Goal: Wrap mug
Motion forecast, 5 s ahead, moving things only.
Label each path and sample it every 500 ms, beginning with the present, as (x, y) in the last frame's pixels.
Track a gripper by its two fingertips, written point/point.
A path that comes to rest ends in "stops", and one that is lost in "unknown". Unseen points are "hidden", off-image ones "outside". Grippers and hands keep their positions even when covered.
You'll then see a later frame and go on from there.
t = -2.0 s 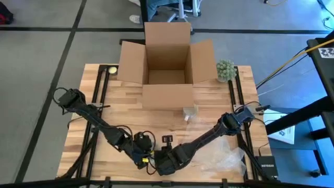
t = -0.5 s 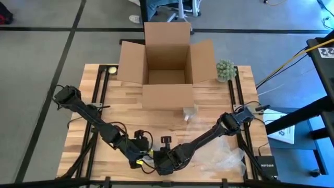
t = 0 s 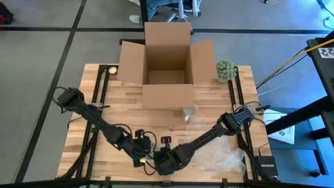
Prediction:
bubble-wrapped bundle: (152, 154) (152, 154) (151, 153) (150, 152) (152, 151) (155, 150) (156, 147) (158, 112) (161, 85) (164, 79) (166, 72)
left gripper: (148, 148)/(147, 155) (146, 149)/(145, 156) (139, 148)/(138, 154) (132, 147)/(131, 151) (131, 147)/(131, 150) (131, 146)/(131, 149) (130, 143)/(129, 148) (130, 139)/(130, 145) (132, 138)/(132, 143) (133, 137)/(134, 141) (134, 137)/(135, 140)
right gripper: (155, 150)/(155, 158) (155, 150)/(155, 158) (151, 150)/(153, 158) (145, 149)/(150, 159) (146, 148)/(152, 158) (149, 149)/(154, 157) (152, 146)/(156, 154) (158, 109)/(159, 118) (162, 83)/(161, 91) (165, 76)/(163, 84) (167, 69)/(165, 76)

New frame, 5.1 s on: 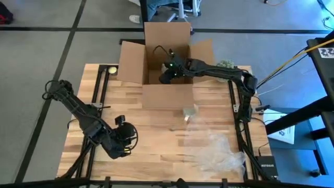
bubble-wrapped bundle: (167, 71) (164, 77) (160, 78) stops
clear bubble wrap sheet: (214, 149) (214, 149) (214, 149) (214, 149) (214, 149) (214, 149) (214, 149) (214, 150) (214, 150) (213, 150) (191, 147)
left gripper: (135, 137)/(136, 139) (135, 137)/(136, 139) (135, 137)/(136, 139) (134, 138)/(135, 141) (134, 138)/(135, 141) (134, 138)/(135, 141) (136, 138)/(137, 143) (136, 141)/(137, 146) (136, 144)/(137, 148) (137, 143)/(138, 148) (143, 143)/(143, 148)
right gripper: (168, 68)/(165, 75) (168, 69)/(163, 79) (169, 60)/(163, 70) (172, 58)/(168, 69) (177, 101)/(177, 110) (185, 129)/(189, 138) (186, 135)/(190, 145) (185, 135)/(189, 142) (185, 134)/(187, 139) (186, 134)/(187, 136) (161, 136)/(161, 138)

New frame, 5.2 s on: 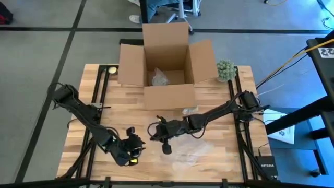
clear bubble wrap sheet: (183, 146) (181, 145) (181, 145) (182, 146) (182, 146) (177, 145) (171, 142) (163, 141) (159, 142) (157, 143) (155, 145)
left gripper: (145, 143)/(146, 148) (147, 144)/(147, 150) (148, 144)/(147, 150) (147, 144)/(147, 148) (147, 144)/(147, 146) (148, 131)/(148, 133) (146, 122)/(146, 123) (132, 122)/(132, 123) (121, 123)/(121, 125) (116, 124)/(116, 125) (110, 124)/(111, 126)
right gripper: (151, 137)/(151, 139) (166, 135)/(167, 144) (172, 136)/(173, 146) (175, 138)/(177, 147) (179, 140)/(181, 149) (177, 148)/(180, 155) (180, 146)/(183, 152) (182, 145)/(185, 149) stops

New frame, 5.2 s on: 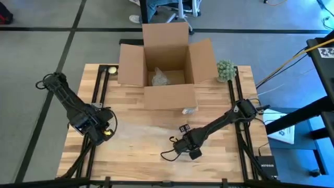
left gripper: (108, 124)/(109, 126) (114, 128)/(114, 130) (120, 132)/(119, 134) (125, 136)/(125, 138) (128, 142)/(126, 146) (129, 143)/(127, 148) (129, 137)/(130, 143) (132, 133)/(133, 142) (133, 132)/(133, 143) stops
right gripper: (181, 143)/(184, 147) (180, 142)/(183, 147) (180, 141)/(182, 146) (180, 140)/(182, 146) (180, 139)/(182, 145) (178, 138)/(180, 145) (176, 136)/(177, 145) (182, 128)/(183, 138) (189, 117)/(187, 127) (190, 111)/(188, 120) (189, 109)/(189, 118)

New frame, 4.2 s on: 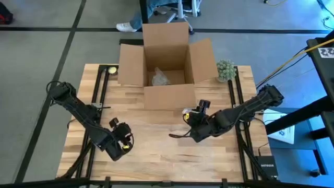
white mug: (189, 109) (189, 109) (189, 109) (189, 109) (189, 109) (189, 109) (190, 109) (191, 112) (185, 122) (167, 137) (161, 142)
right gripper: (191, 111)/(188, 121) (190, 110)/(188, 119) (189, 109)/(189, 118) (189, 109)/(189, 118) (189, 109)/(190, 118) (190, 109)/(190, 117) (190, 110)/(191, 114) (191, 113)/(192, 117) (184, 123)/(185, 127) (166, 138)/(167, 142) (161, 143)/(162, 147)

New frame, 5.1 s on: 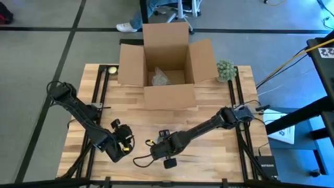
left gripper: (134, 136)/(133, 146) (134, 136)/(133, 146) (134, 136)/(133, 146) (133, 136)/(133, 146) (133, 136)/(133, 147) (133, 137)/(133, 147) (135, 136)/(134, 146) (137, 134)/(136, 145) (139, 133)/(137, 144) (138, 134)/(137, 145) (142, 134)/(142, 144)
right gripper: (161, 144)/(162, 147) (160, 142)/(162, 148) (160, 141)/(162, 148) (168, 140)/(170, 148) (182, 139)/(184, 147) (195, 138)/(198, 146) (199, 138)/(202, 145) (196, 137)/(199, 143) (189, 138)/(190, 141) (172, 142)/(173, 144) (160, 145)/(160, 147)

